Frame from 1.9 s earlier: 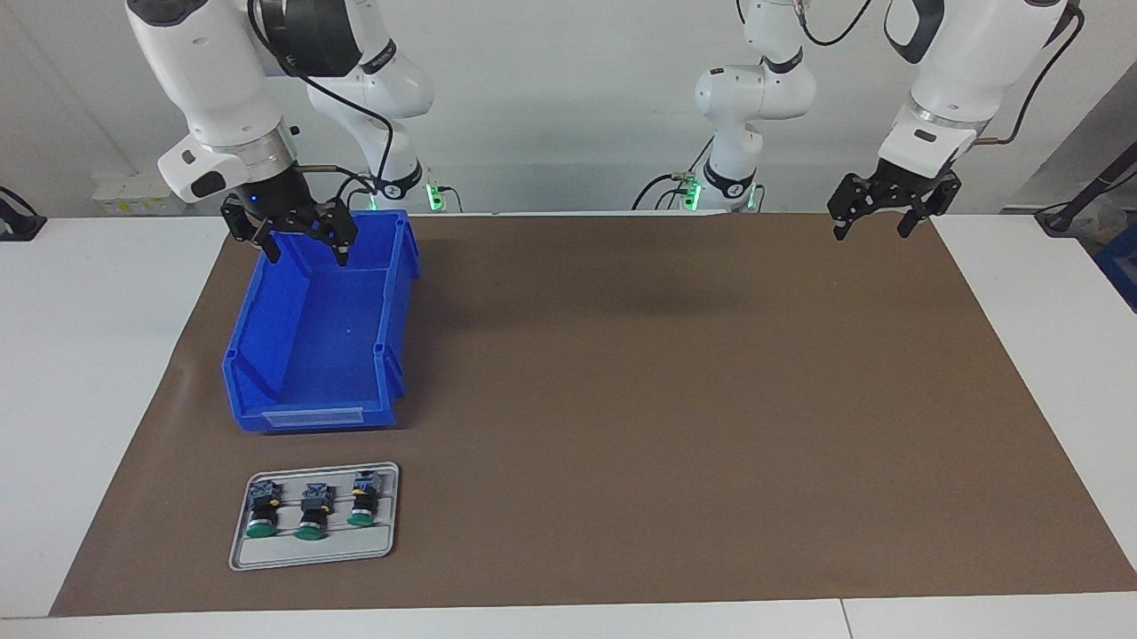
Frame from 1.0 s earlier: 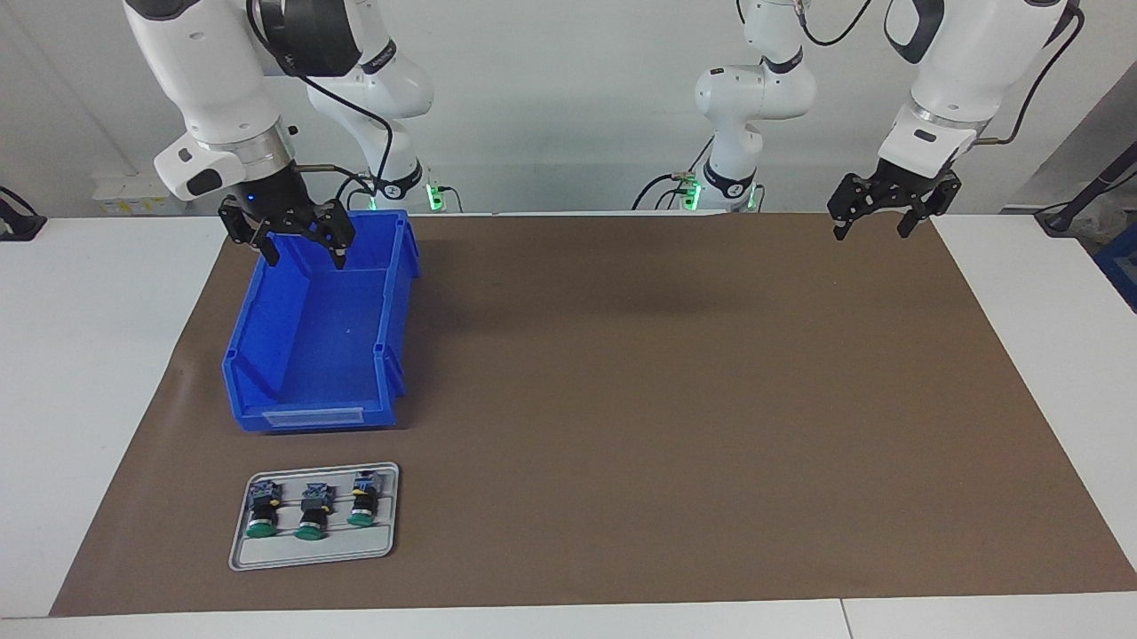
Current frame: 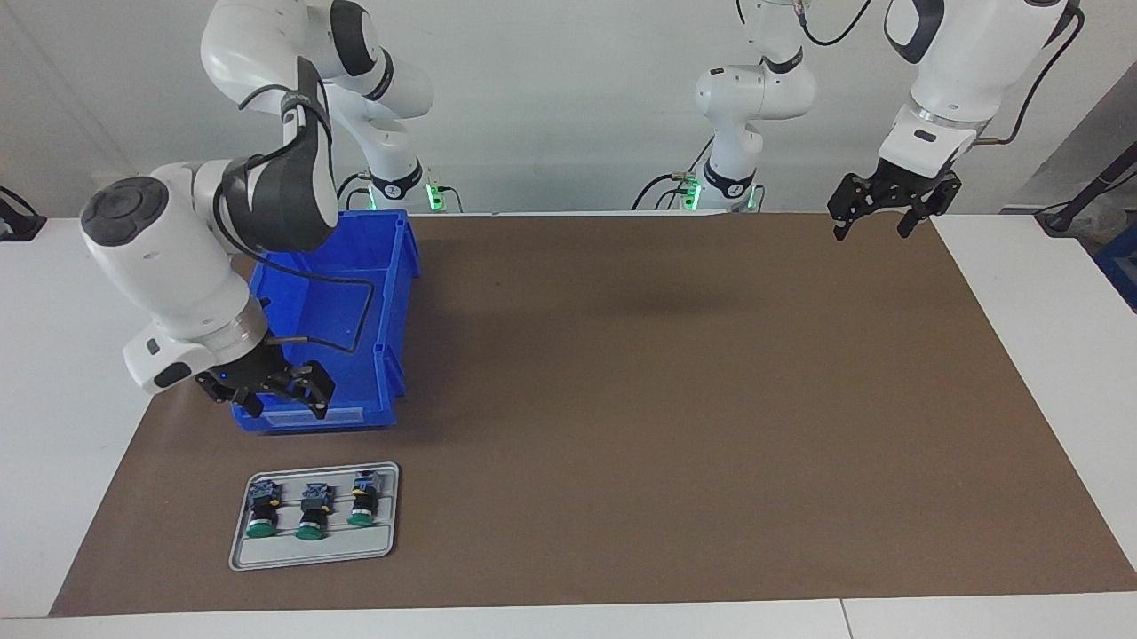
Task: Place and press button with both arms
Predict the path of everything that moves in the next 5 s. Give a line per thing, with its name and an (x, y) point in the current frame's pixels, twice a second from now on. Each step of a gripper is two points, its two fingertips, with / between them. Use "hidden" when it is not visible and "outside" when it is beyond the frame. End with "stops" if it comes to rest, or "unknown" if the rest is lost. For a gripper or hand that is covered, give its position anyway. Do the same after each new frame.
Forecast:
green push button: (314, 511) (314, 511) (314, 511) (314, 511) (314, 511) (314, 509) (311, 491) (340, 466) (461, 429) (569, 379) (613, 351)
robot's right gripper: (260, 411)/(320, 413) (270, 485)/(325, 483) (284, 507)/(333, 506) (280, 515)/(326, 513) (285, 517)/(329, 516) (297, 517)/(327, 516) (288, 508)/(313, 510) (334, 459)/(356, 468) (456, 423)/(471, 439) (567, 373)/(579, 391) (611, 342)/(619, 359)

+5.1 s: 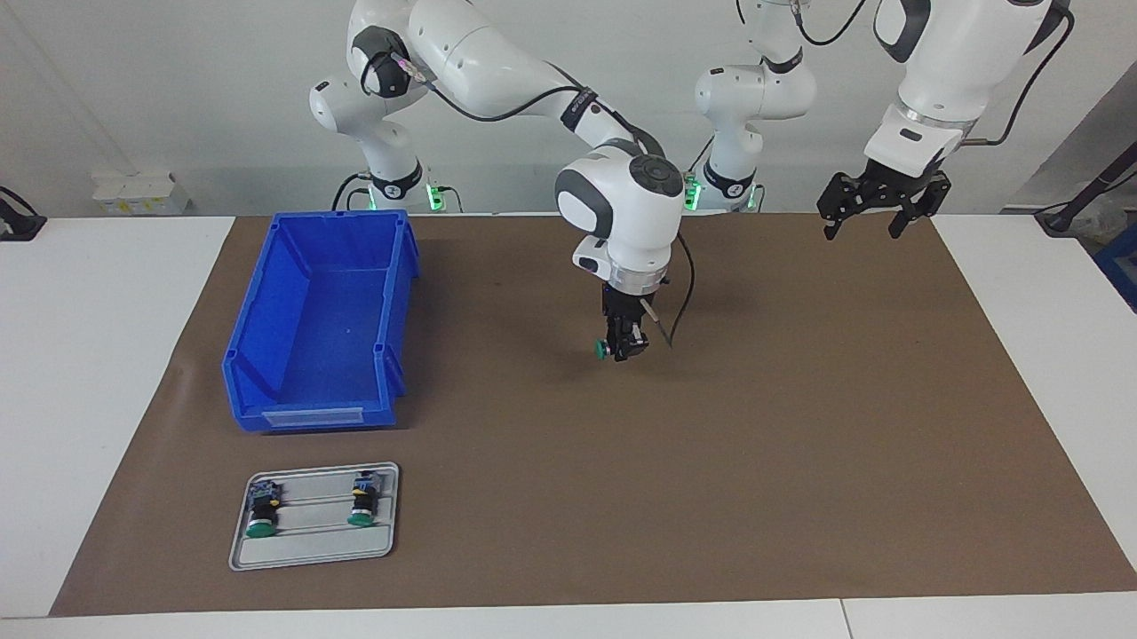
robot's left gripper: (833, 234)/(894, 232) (828, 229)/(891, 238) (826, 223)/(886, 246) (804, 225)/(856, 257) (707, 277)/(740, 314) (658, 295)/(683, 333) (615, 310)/(629, 348) (602, 317)/(612, 354) (600, 324)/(611, 359) stops
robot's right gripper: (612, 342)/(619, 359) (616, 344)/(621, 360) (618, 331)/(625, 353) (604, 322)/(614, 359) (522, 319)/(537, 358) (428, 293)/(459, 328) (323, 276)/(372, 298) (289, 268)/(347, 281) (289, 264)/(351, 268) (299, 256)/(363, 259) (299, 252)/(362, 255)

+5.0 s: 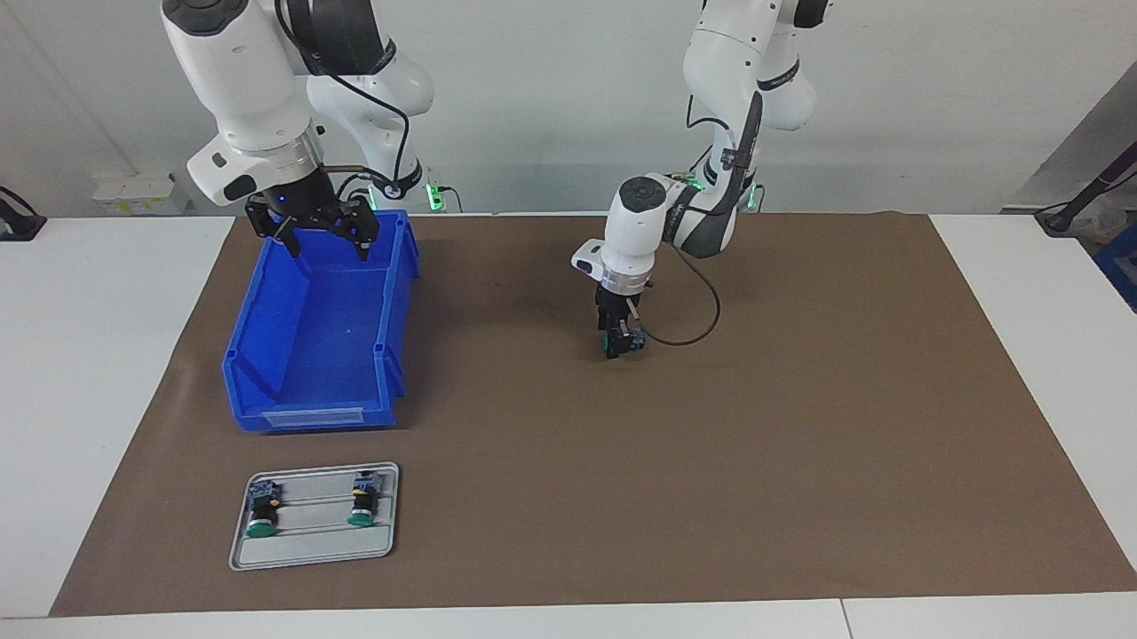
green push button: (622, 341) (622, 341) (635, 349) (649, 356) (650, 354) (650, 353) (647, 352) (648, 350) (653, 351) (661, 365) (665, 388)
robot's left gripper: (601, 332)/(611, 357) (606, 343)/(611, 354) (619, 357)/(627, 369) (636, 366)/(649, 378) (631, 365)/(644, 378) (630, 363)/(643, 376) (628, 363)/(642, 375) (630, 361)/(645, 373) (636, 363)/(651, 374) (648, 374)/(662, 386) (650, 400)/(664, 412)
robot's right gripper: (299, 252)/(362, 255) (299, 255)/(361, 260) (296, 257)/(359, 263) (296, 258)/(358, 263) (295, 258)/(357, 264) (295, 258)/(357, 264) (295, 258)/(357, 263) (294, 258)/(356, 263) (273, 258)/(337, 262) stops

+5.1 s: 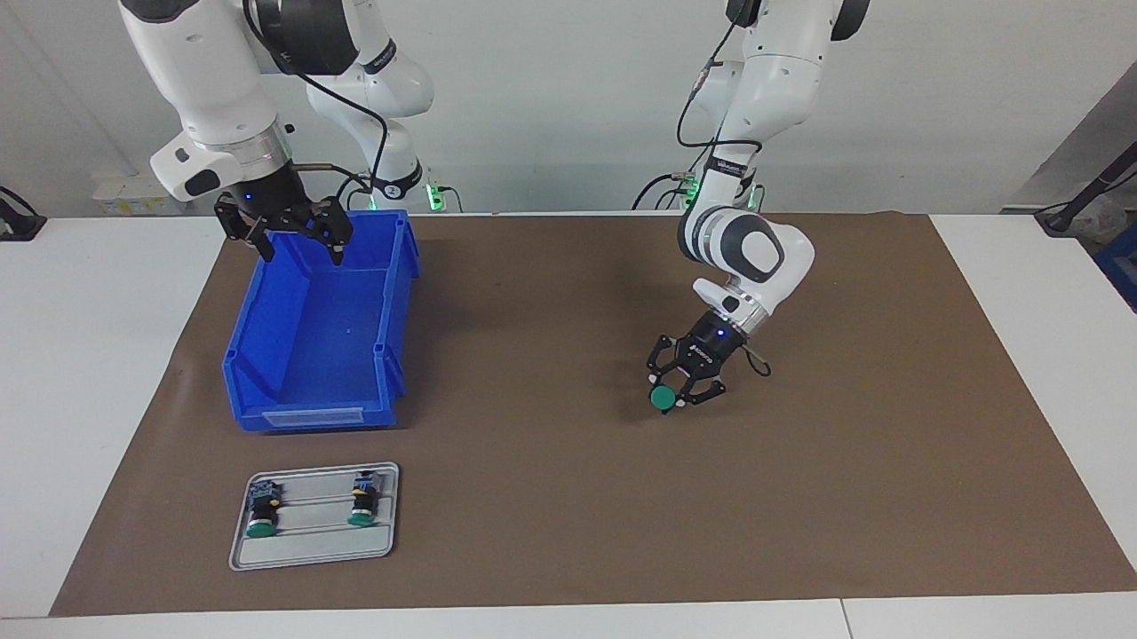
green push button: (666, 394) (652, 370) (638, 345) (627, 325) (626, 320) (624, 314) (623, 308) (622, 302) stops
robot's left gripper: (650, 402)/(664, 414) (621, 371)/(634, 384) (617, 337)/(627, 350) (613, 322)/(622, 335) (612, 317)/(621, 330) (612, 316)/(622, 329) (610, 308)/(628, 333) (606, 299)/(628, 331) (602, 294)/(625, 327) stops

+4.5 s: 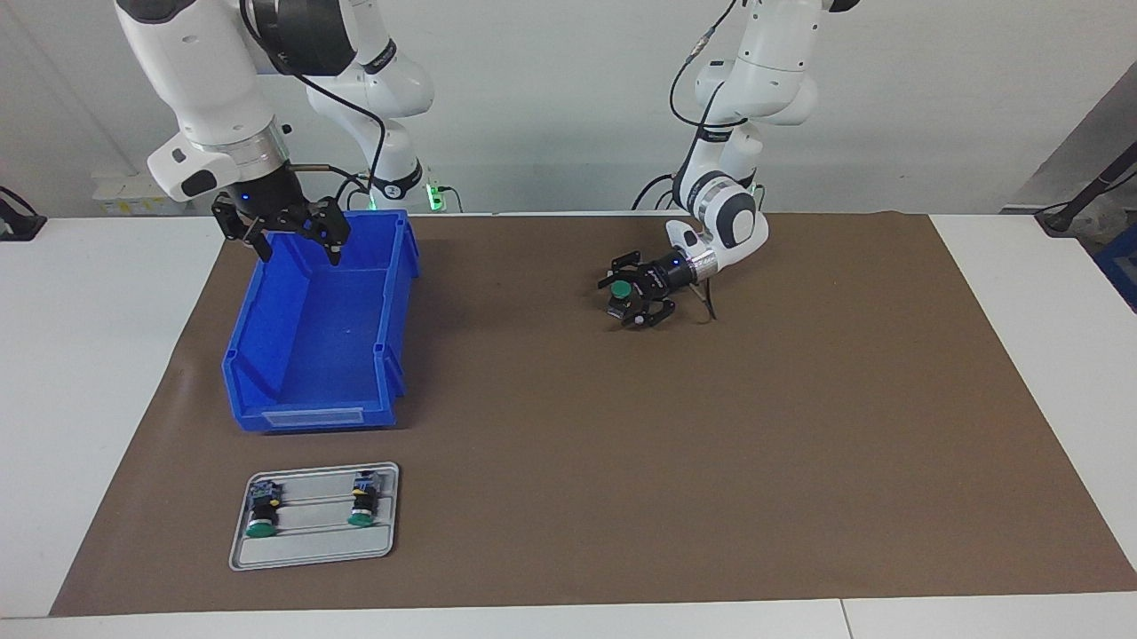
robot's left gripper: (599, 290)/(622, 325) (598, 289)/(621, 324) (599, 291)/(622, 325) (602, 294)/(625, 327) (603, 294)/(626, 327) (604, 295)/(626, 328) (604, 297)/(626, 329) (604, 299)/(627, 330) (607, 302)/(631, 332) (622, 312)/(649, 338) (641, 320)/(671, 344)

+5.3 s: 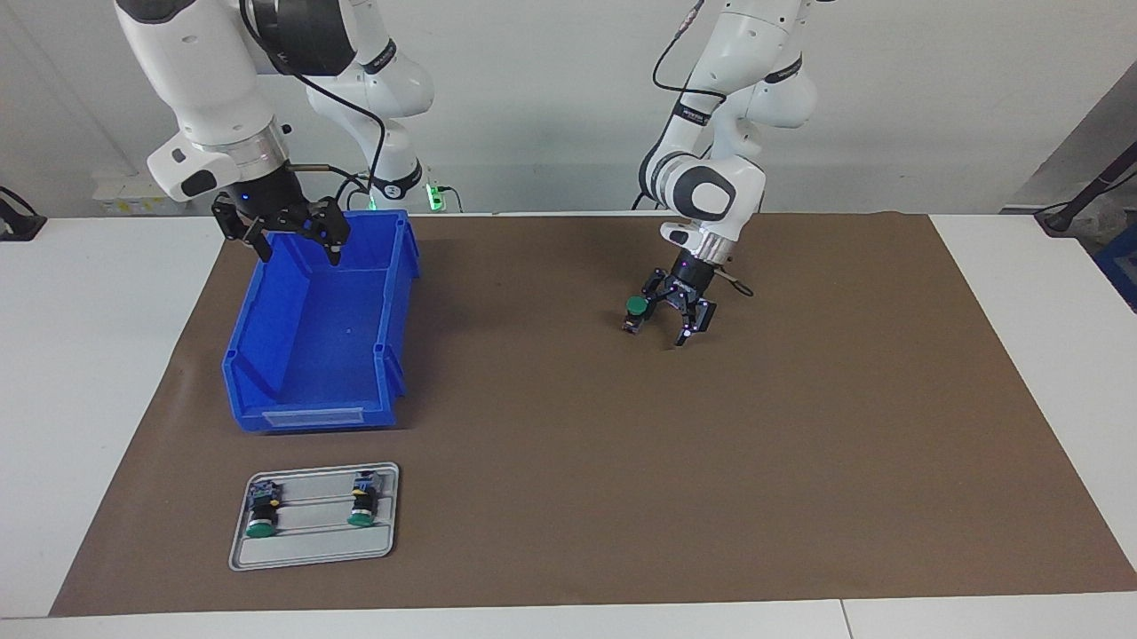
robot's left gripper: (647, 323)/(679, 346) (683, 343)/(720, 364) (746, 375)/(789, 394) (841, 386)/(883, 404) (965, 381)/(998, 403) (1096, 337)/(1109, 366) (1119, 320)/(1116, 354) (1076, 317)/(1069, 356) (1000, 304)/(1033, 350) (928, 315)/(998, 349) (858, 328)/(927, 343)

